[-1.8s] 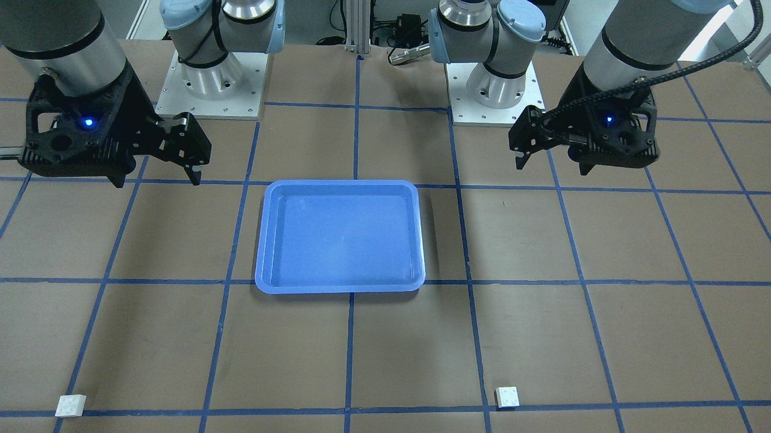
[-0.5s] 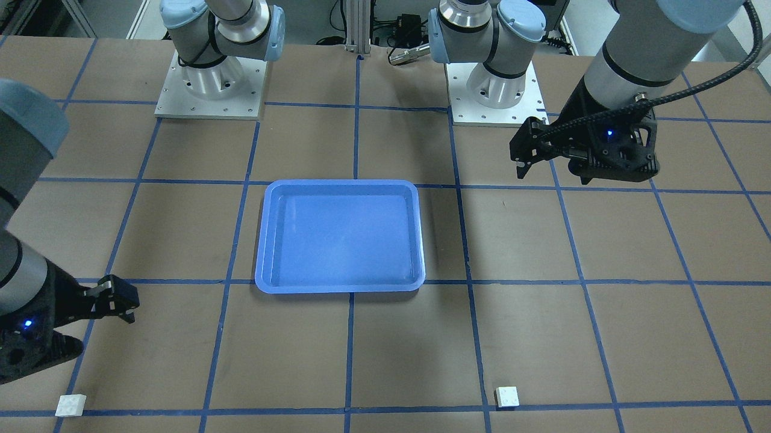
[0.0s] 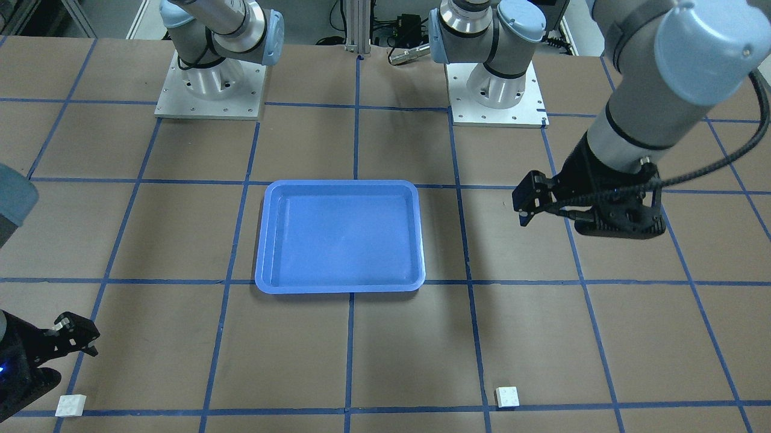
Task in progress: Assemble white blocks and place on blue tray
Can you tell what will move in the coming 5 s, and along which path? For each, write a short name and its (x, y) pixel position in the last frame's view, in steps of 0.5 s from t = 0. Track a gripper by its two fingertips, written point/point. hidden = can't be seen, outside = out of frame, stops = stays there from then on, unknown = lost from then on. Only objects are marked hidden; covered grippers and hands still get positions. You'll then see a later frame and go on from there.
small white block: (71, 405) (71, 405) (71, 405) (71, 406) (72, 408) (104, 374) (156, 315) (208, 257) (232, 232) (237, 230) (241, 229)
small white block: (507, 397) (507, 397) (507, 397) (507, 397) (507, 397) (488, 374) (457, 337) (425, 300) (396, 271) (376, 255) (365, 246)
robot's left gripper: (580, 256)/(523, 254) (570, 336)/(516, 336) (550, 370)/(502, 373) (533, 383)/(488, 388) (528, 390)/(488, 395) (514, 393)/(497, 396) (491, 361)/(473, 362) (438, 300)/(420, 301) (388, 256)/(371, 255) (365, 241)/(349, 241) (362, 236)/(346, 235)
robot's right gripper: (82, 352)/(29, 399) (59, 362)/(27, 418) (67, 375)/(42, 431) (79, 386)/outside (77, 400)/(68, 422) (125, 365)/(119, 387) (204, 277)/(201, 296) (232, 229)/(230, 245) (241, 225)/(237, 240) (246, 223)/(243, 238) (249, 223)/(246, 238)

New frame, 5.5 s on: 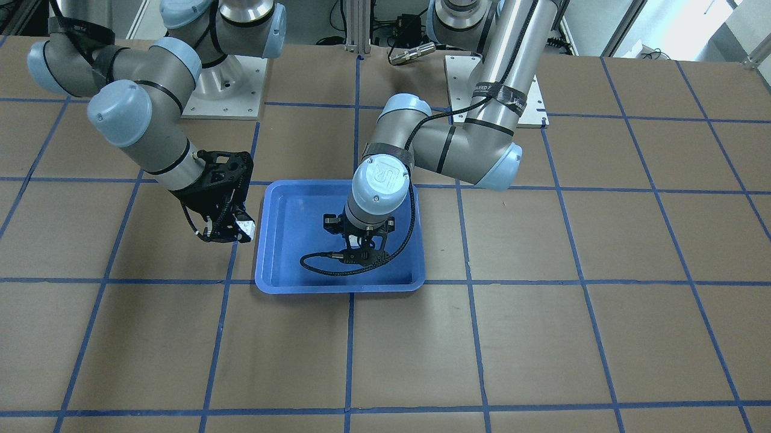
small white block: (245, 229) (270, 237) (296, 245) (316, 243) (333, 241) (336, 240) stops
robot's left gripper: (361, 234)/(344, 233) (368, 232)/(336, 231) (407, 244)/(366, 244) (418, 245)/(383, 246) (392, 239)/(392, 239) (392, 235)/(391, 235) (388, 231)/(387, 231) (381, 231)/(380, 231) (374, 232)/(374, 232) (373, 236)/(373, 236) (398, 242)/(396, 242)
robot's right gripper: (251, 223)/(248, 238) (267, 227)/(264, 242) (300, 239)/(297, 253) (323, 242)/(320, 256) (338, 236)/(335, 250) (338, 231)/(335, 245) (340, 230)/(337, 244) (344, 229)/(342, 242) (345, 224)/(341, 246) (334, 227)/(323, 264) (291, 223)/(271, 265)

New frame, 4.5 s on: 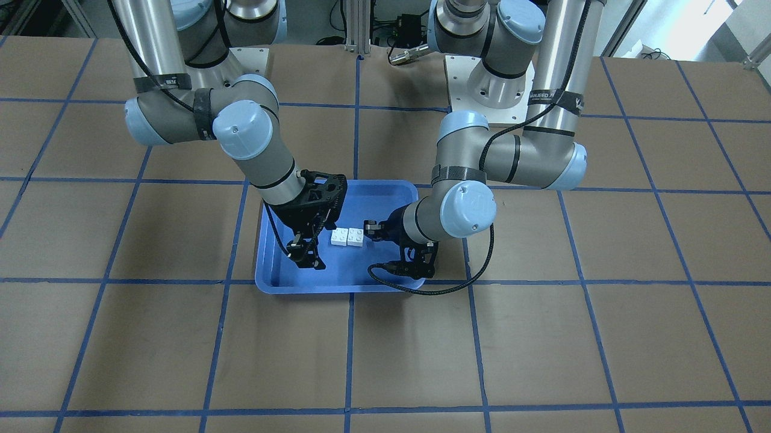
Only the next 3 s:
robot's left gripper: (374, 236)/(374, 236) (400, 243)/(398, 242) (463, 243)/(433, 241) (555, 223)/(499, 218) (581, 172)/(522, 166) (580, 152)/(521, 147) (581, 151)/(522, 145)
robot's right gripper: (331, 228)/(321, 265) (288, 222)/(267, 264) (245, 197)/(204, 239) (224, 155)/(161, 182) (226, 144)/(159, 151) (233, 145)/(167, 147) (234, 145)/(168, 148)

